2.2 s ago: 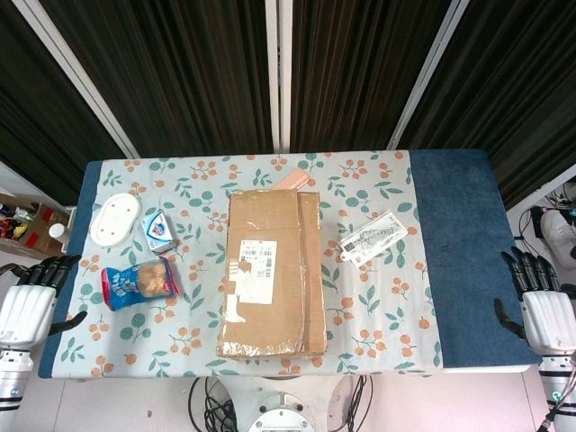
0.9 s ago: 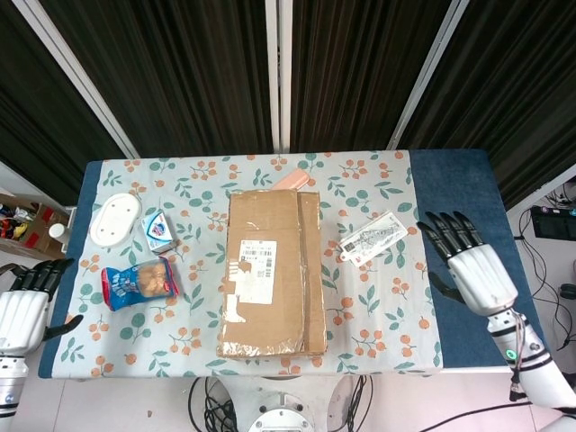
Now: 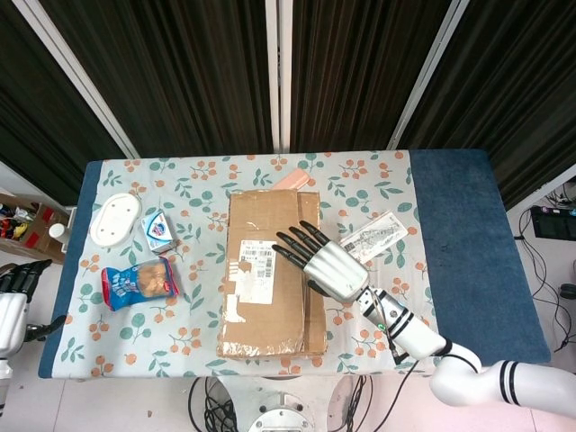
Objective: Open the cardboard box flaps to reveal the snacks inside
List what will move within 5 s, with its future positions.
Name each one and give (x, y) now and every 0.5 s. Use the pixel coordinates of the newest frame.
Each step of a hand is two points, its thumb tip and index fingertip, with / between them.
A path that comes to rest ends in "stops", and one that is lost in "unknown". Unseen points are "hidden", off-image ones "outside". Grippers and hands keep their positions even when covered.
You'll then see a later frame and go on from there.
brown cardboard box: (273, 274) (273, 273) (272, 272) (272, 273) (273, 274) (273, 274) (273, 274) (273, 274) (276, 274) (281, 273) (285, 272)
left robot hand: (66, 317)/(51, 261) (65, 316)/(50, 260) (65, 317)/(49, 261) (61, 318)/(46, 262) (56, 319)/(40, 262) (62, 317)/(48, 261) (64, 318)/(49, 262) (61, 319)/(47, 262) (60, 320)/(45, 263) (63, 319)/(49, 263) (69, 318)/(57, 262)
right robot hand: (304, 282)/(273, 247) (286, 277)/(244, 237) (246, 266)/(205, 230) (211, 264)/(169, 233) (195, 268)/(152, 237) (230, 276)/(211, 266) (240, 289)/(230, 287) (238, 295)/(227, 294) (243, 295)/(236, 297) (255, 291)/(254, 292) (290, 281)/(285, 279)

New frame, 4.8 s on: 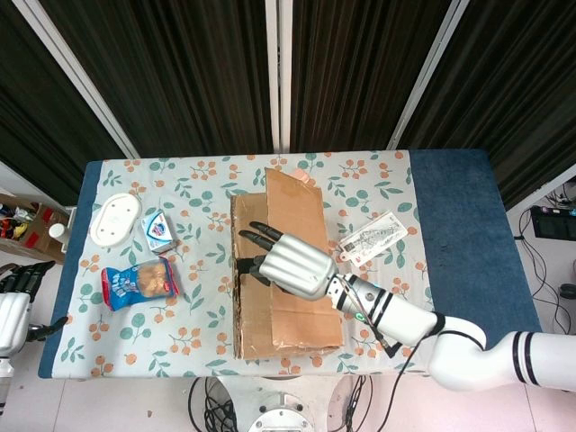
brown cardboard box: (284, 271) (287, 273) (292, 274) (292, 274) (292, 274) (292, 274) (292, 268) (290, 257) (289, 255) (291, 264) (291, 264)
left robot hand: (68, 318)/(54, 262) (72, 318)/(61, 262) (76, 317)/(67, 261) (108, 300)/(102, 242) (226, 263)/(236, 202) (260, 260)/(279, 205) (258, 228)/(278, 169) (253, 173)/(265, 109) (247, 154)/(254, 92) (250, 200)/(253, 136) (226, 258)/(221, 203)
right robot hand: (268, 284)/(268, 284) (322, 276)/(311, 272) (425, 252)/(419, 256) (486, 242)/(469, 196) (525, 241)/(520, 196) (531, 237)/(530, 189) (526, 236)/(527, 189) (524, 236)/(525, 190) (524, 240)/(524, 192) (513, 243)/(513, 197) (491, 253)/(485, 206)

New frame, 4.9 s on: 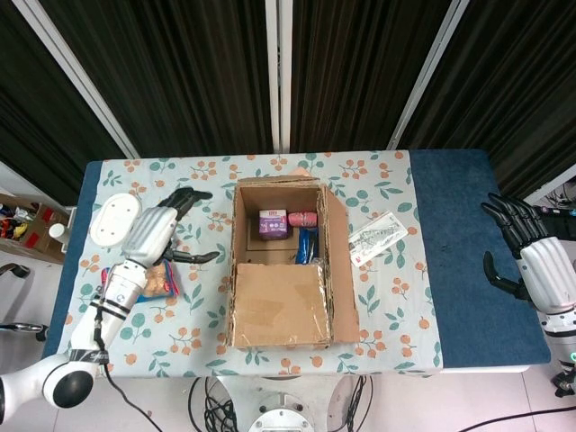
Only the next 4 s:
brown cardboard box: (291, 264) (291, 264) (291, 264) (291, 268) (292, 271) (292, 273) (292, 283) stops
left robot hand: (219, 254)/(212, 195) (255, 272)/(257, 236) (278, 285)/(276, 257) (288, 289)/(283, 263) (281, 288)/(292, 263) (267, 307)/(291, 282) (256, 335)/(284, 316) (241, 333)/(271, 309) (167, 293)/(172, 243)
right robot hand: (488, 252)/(481, 205) (505, 256)/(501, 208) (513, 256)/(512, 208) (517, 254)/(518, 205) (518, 251)/(520, 202) (517, 248)/(519, 200) (512, 251)/(514, 203) (509, 253)/(509, 205) (516, 282)/(513, 236)

